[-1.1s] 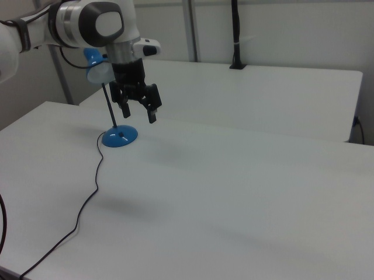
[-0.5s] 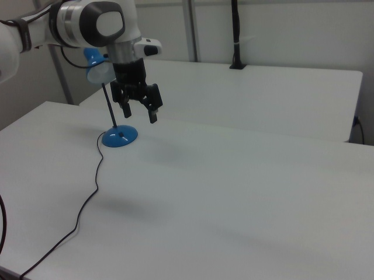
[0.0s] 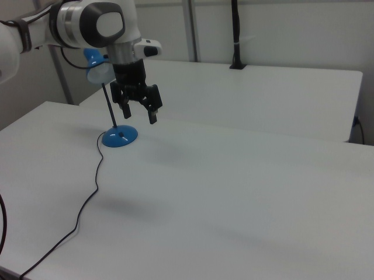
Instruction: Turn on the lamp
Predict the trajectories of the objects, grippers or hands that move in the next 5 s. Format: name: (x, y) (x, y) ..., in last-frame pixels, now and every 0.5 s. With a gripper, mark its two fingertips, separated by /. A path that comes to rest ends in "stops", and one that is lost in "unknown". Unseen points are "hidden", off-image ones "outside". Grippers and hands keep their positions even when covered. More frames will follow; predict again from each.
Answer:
gripper: (154, 123)/(130, 118) (146, 128)/(133, 127) (129, 124)/(128, 124) (128, 134)/(128, 134) (125, 133)/(125, 133) (121, 131)/(121, 131) (120, 134)/(120, 134) (121, 133)/(121, 133) (122, 135)/(121, 135) (121, 135)/(121, 135) (122, 132)/(122, 133)

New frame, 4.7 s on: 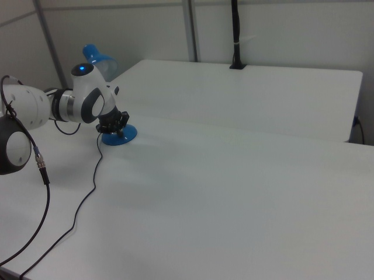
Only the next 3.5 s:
gripper: (121, 135)/(121, 135) (122, 132)/(122, 132) (122, 126)/(122, 127) (124, 126)/(123, 126) (124, 126)/(123, 126) (121, 117)/(121, 117) (119, 122)/(119, 122) (136, 125)/(122, 123)

